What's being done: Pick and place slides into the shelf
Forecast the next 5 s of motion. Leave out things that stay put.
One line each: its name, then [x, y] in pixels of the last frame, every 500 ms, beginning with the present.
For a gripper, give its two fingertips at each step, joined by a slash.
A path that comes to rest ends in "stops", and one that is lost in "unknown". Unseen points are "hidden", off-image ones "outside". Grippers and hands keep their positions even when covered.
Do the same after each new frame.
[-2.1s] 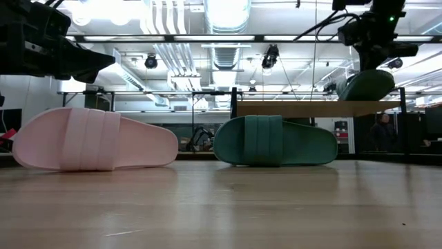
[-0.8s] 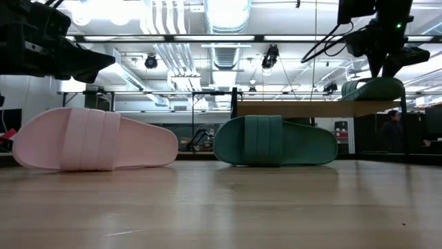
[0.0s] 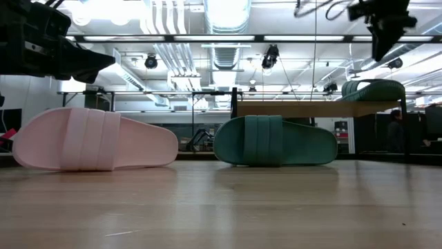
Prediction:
green slide sandal: [275, 141] [275, 141] [275, 141] [275, 141] [275, 141] [275, 141] [278, 141] [282, 141] [287, 141] [295, 133] [289, 83]
robot's left gripper: [112, 67]/[112, 67] [114, 52]/[114, 52] [128, 44]/[127, 43] [180, 46]/[176, 37] [231, 91]/[233, 84] [243, 120]/[248, 115] [236, 126]/[243, 123] [244, 122]/[251, 119] [256, 133]/[264, 130] [265, 125]/[265, 125] [246, 51]/[246, 51]
robot's right gripper: [377, 61]/[374, 58] [332, 41]/[330, 44] [307, 56]/[308, 56] [302, 42]/[303, 42] [302, 41]/[303, 41] [302, 41]/[303, 41] [302, 41]/[303, 41] [302, 41]/[303, 41] [303, 42]/[304, 42] [303, 43]/[304, 42] [300, 18]/[300, 18]

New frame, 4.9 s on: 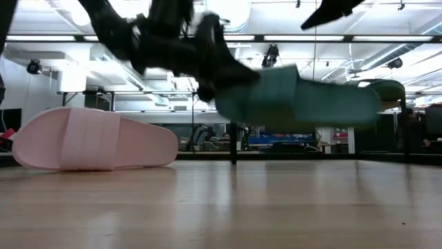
green slide sandal: [298, 101] [253, 12] [236, 9] [215, 3] [207, 1] [208, 1] [210, 1] hidden hidden [290, 8] [288, 16]
robot's left gripper: [253, 71]/[253, 71] outside outside outside outside outside outside outside outside outside outside
robot's right gripper: [302, 29]/[302, 29] outside outside outside outside outside outside outside outside [321, 0]/[320, 0] [319, 19]/[318, 19]

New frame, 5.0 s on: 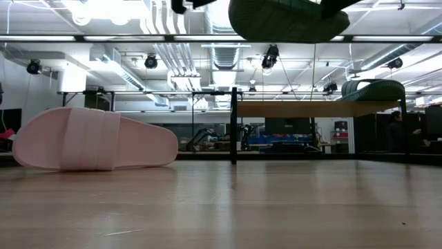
green slide sandal: [288, 16] [288, 16] [289, 19] [276, 28] [281, 43] [292, 58] [300, 69] [309, 80] [314, 87] stops
robot's left gripper: outside outside/[258, 7] [260, 2]/[260, 3] [253, 12]/[253, 12] [261, 21]/[261, 21] [281, 36]/[281, 36] [294, 55]/[294, 55] [300, 63]/[300, 63] [302, 61]/[305, 73] [298, 55]/[302, 74] [300, 40]/[304, 55]
robot's right gripper: [319, 19]/[318, 19] [320, 18]/[319, 18] [321, 19]/[319, 19] [333, 14]/[327, 16] outside outside stops

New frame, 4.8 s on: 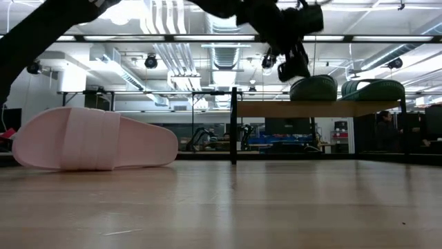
green slide sandal: [314, 89] [314, 89] [314, 89] [314, 89] [314, 88] [314, 87] [314, 86] [320, 78] [327, 79] [331, 85] [331, 87]
robot's left gripper: [298, 49]/[301, 67] [285, 28]/[287, 38] outside [194, 6]/[194, 5] [172, 16]/[172, 16] [171, 27]/[171, 27] [172, 36]/[172, 36] [174, 41]/[174, 41] stops
robot's right gripper: outside outside [314, 0]/[312, 2] [307, 49]/[305, 46] [312, 76]/[307, 69] [312, 82]/[308, 73] [311, 77]/[311, 77] [314, 65]/[314, 65] [319, 70]/[319, 70] [329, 75]/[328, 75] [334, 81]/[331, 77]

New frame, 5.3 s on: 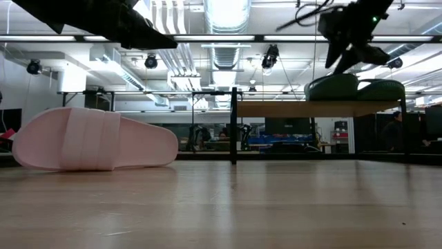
pink slide sandal: [95, 140] [95, 140] [95, 140] [95, 140] [95, 140] [95, 140] [94, 141] [93, 143] [90, 150] stops
robot's left gripper: [174, 41]/[174, 41] [174, 41]/[174, 41] [160, 27]/[159, 25] [123, 18]/[123, 16] [112, 78]/[107, 73] [58, 131]/[52, 122] [58, 133]/[54, 133] [50, 139]/[45, 140] [39, 144]/[34, 146] [40, 136]/[46, 137] [50, 135]/[58, 136]
robot's right gripper: [333, 76]/[327, 69] [327, 43]/[326, 38] [323, 36]/[324, 33] [323, 37]/[324, 34] [320, 36]/[322, 34] [319, 36]/[321, 33] [318, 35]/[320, 33] [318, 35]/[320, 33] [318, 36]/[320, 34] [319, 39]/[321, 37] [321, 47]/[322, 44]

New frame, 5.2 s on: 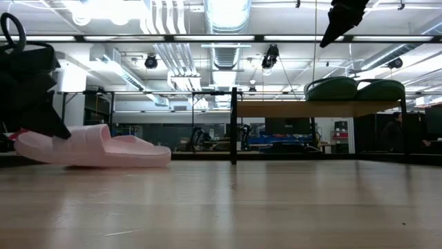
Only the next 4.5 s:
pink slide sandal: [92, 149] [96, 140] [102, 124] [134, 6] [110, 1] [109, 0] [109, 0] [109, 0] [109, 0] [157, 4]
robot's left gripper: [58, 132]/[66, 132] [69, 146]/[76, 143] [83, 109]/[83, 109] outside outside outside outside outside outside outside
robot's right gripper: [322, 47]/[322, 44] [321, 47]/[322, 44] [319, 45]/[320, 43] outside outside outside outside outside outside outside

